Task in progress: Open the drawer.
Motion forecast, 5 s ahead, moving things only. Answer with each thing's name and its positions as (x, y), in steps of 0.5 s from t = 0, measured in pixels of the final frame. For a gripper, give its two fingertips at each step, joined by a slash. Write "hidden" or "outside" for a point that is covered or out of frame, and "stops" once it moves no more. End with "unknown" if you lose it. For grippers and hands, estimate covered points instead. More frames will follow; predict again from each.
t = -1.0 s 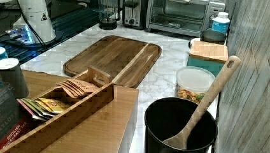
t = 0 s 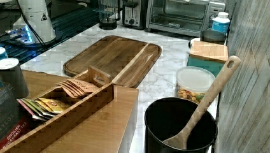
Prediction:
wooden drawer with black handle: hidden hidden hidden hidden hidden hidden hidden hidden (59, 109) (63, 103) (70, 92)
black robot gripper: outside outside (91, 33)/(101, 21) (81, 55)/(92, 42) (76, 69)/(89, 56) (79, 70)/(93, 60) (82, 72)/(98, 64) (83, 73)/(100, 68) (76, 77)/(94, 69) (79, 74)/(96, 66) (89, 66)/(102, 60)

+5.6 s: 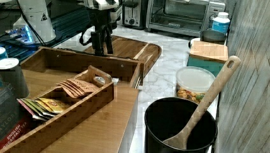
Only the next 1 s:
wooden drawer with black handle: (78, 79) (80, 76) (83, 72)
black robot gripper: (100, 57)/(111, 53) (101, 53)/(113, 51) (103, 50)/(115, 49)

